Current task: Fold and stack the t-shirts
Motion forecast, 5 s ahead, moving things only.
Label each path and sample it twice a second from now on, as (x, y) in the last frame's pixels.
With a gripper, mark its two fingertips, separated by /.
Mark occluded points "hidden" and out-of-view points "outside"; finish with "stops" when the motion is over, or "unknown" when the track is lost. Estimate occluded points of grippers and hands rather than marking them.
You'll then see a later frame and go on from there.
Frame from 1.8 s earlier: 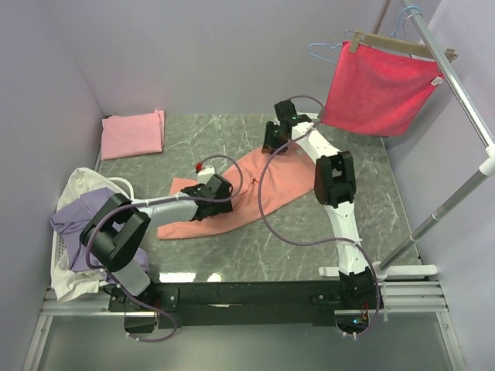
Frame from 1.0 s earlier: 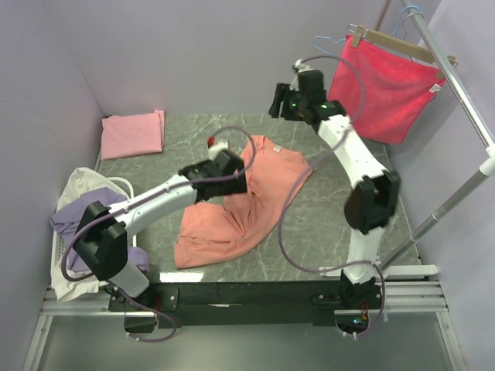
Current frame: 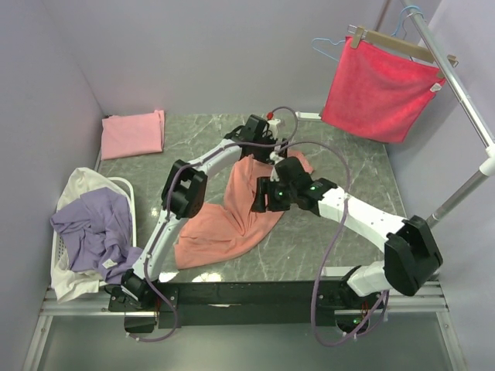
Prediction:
salmon t-shirt: (241, 206) (236, 197) (235, 195) (236, 195) (242, 197) (245, 198) (245, 197) (244, 195) (244, 193) stops
robot's left gripper: (270, 162)/(287, 167) (252, 143)/(269, 147) (218, 128)/(235, 129) (216, 128)/(233, 128) (226, 111)/(244, 114) (240, 130)/(256, 134) (236, 137)/(253, 141) (223, 126)/(240, 126) (224, 119)/(241, 118) (224, 130)/(242, 128) (224, 131)/(240, 127)
robot's right gripper: (252, 209)/(266, 208) (223, 234)/(235, 230) (210, 242)/(220, 239) (221, 247)/(233, 243) (246, 248)/(260, 242) (261, 201)/(280, 198) (264, 190)/(283, 189) (257, 190)/(274, 190) (245, 142)/(260, 144) (250, 146)/(265, 149) (253, 139)/(268, 144)

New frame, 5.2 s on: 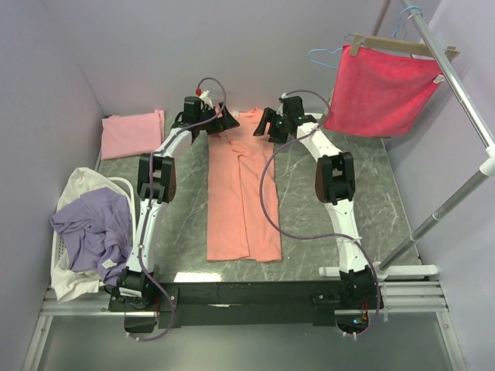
robot's left gripper: (225, 129)/(239, 125) (218, 106)/(236, 104) (210, 201)/(233, 198) (197, 242)/(221, 236) (205, 249)/(226, 243) (207, 258)/(228, 252) (214, 260)/(227, 256) (216, 260)/(219, 259) (209, 265)/(227, 259) (204, 264)/(225, 257) (213, 259)/(213, 259)
robot's right gripper: (254, 136)/(269, 141) (256, 129)/(272, 133) (269, 198)/(285, 201) (274, 240)/(290, 242) (270, 252)/(283, 254) (268, 252)/(280, 255) (271, 253)/(281, 256) (276, 256)/(276, 256) (280, 256)/(281, 257) (277, 255)/(282, 256) (282, 257)/(282, 257)

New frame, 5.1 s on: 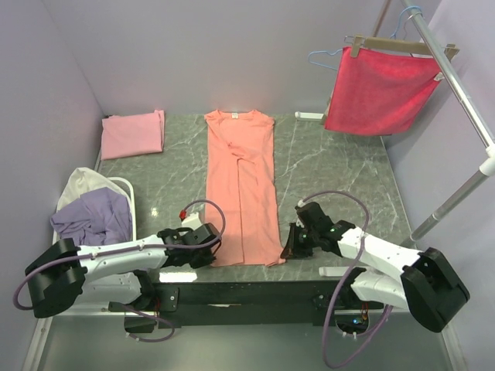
salmon t-shirt: (242, 190) (240, 182) (239, 174) (238, 166) (238, 161) stops
robot's left gripper: (211, 260)/(211, 260) (210, 251)/(210, 251) (205, 219)/(205, 219) (206, 190)/(206, 190) (208, 180)/(209, 180) (206, 171)/(217, 169) (200, 168)/(221, 164) (213, 176)/(231, 174) (211, 161)/(230, 159) (189, 162)/(211, 157) (190, 193)/(209, 187)
robot's right gripper: (282, 256)/(282, 256) (274, 238)/(274, 238) (267, 221)/(267, 221) (268, 191)/(268, 191) (266, 180)/(266, 180) (260, 153)/(273, 156) (259, 159)/(272, 162) (248, 167)/(260, 170) (261, 164)/(275, 166) (271, 170)/(286, 173) (262, 194)/(275, 196)

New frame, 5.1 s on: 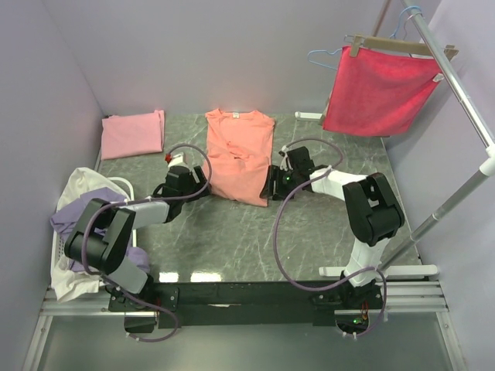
salmon t-shirt: (238, 158) (238, 158) (239, 164) stops
robot's left gripper: (192, 191)/(210, 185) (208, 188)/(208, 188) (203, 201)/(204, 201) (190, 216)/(211, 211) (192, 180)/(214, 173) (193, 187)/(214, 179) (200, 186)/(214, 180) (206, 187)/(207, 187) (208, 170)/(209, 170) (216, 173)/(216, 173) (210, 174)/(223, 171)
robot's right gripper: (260, 196)/(272, 198) (258, 204)/(262, 204) (275, 204)/(275, 204) (281, 212)/(295, 213) (263, 170)/(276, 171) (258, 170)/(270, 171) (261, 174)/(268, 175) (264, 176)/(264, 176) (271, 174)/(271, 174) (277, 175)/(277, 175) (272, 173)/(280, 174)

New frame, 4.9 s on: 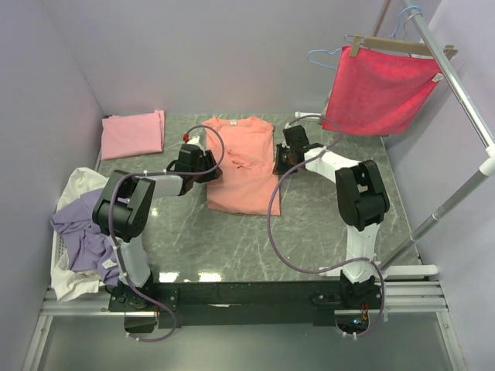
salmon t-shirt: (241, 166) (241, 166) (241, 166) (241, 166) (241, 166) (240, 167) (236, 176) (235, 181) stops
robot's left gripper: (212, 174)/(222, 171) (198, 175)/(219, 170) (191, 208)/(212, 203) (197, 208)/(214, 204) (209, 206)/(215, 204) (212, 207)/(212, 207) (208, 223)/(208, 223) (193, 224)/(204, 220) (202, 217)/(215, 215) (205, 218)/(222, 219) (209, 222)/(225, 225)
robot's right gripper: (274, 172)/(277, 172) (273, 169)/(284, 171) (270, 192)/(281, 194) (254, 195)/(264, 196) (252, 197)/(262, 199) (251, 196)/(260, 197) (258, 204)/(267, 205) (258, 209)/(268, 210) stops

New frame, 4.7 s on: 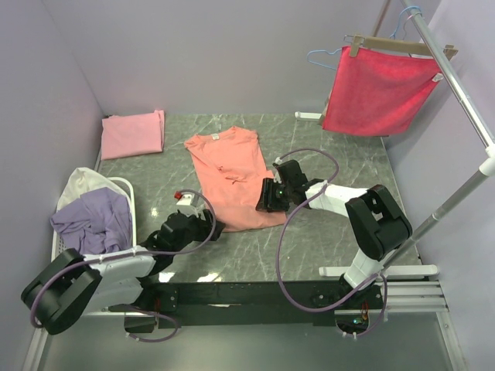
salmon t-shirt: (235, 181) (235, 181) (235, 181) (235, 181) (235, 181) (234, 181) (234, 182) (235, 184) (240, 187) (245, 189) (245, 189)
robot's left gripper: (208, 222)/(224, 224) (210, 221)/(224, 224) (216, 218)/(219, 218) (211, 224)/(222, 224) (206, 223)/(223, 224) (215, 219)/(218, 219) (221, 229)/(221, 229) (219, 240)/(220, 240) (195, 232)/(215, 226) (211, 236)/(230, 231) (219, 239)/(235, 235)
robot's right gripper: (257, 209)/(268, 210) (257, 209)/(268, 210) (257, 209)/(267, 210) (256, 209)/(267, 210) (255, 209)/(266, 210) (254, 209)/(265, 210) (254, 209)/(265, 210) (254, 209)/(266, 210) (269, 215)/(285, 216) (288, 208)/(308, 212) (284, 216)/(302, 221)

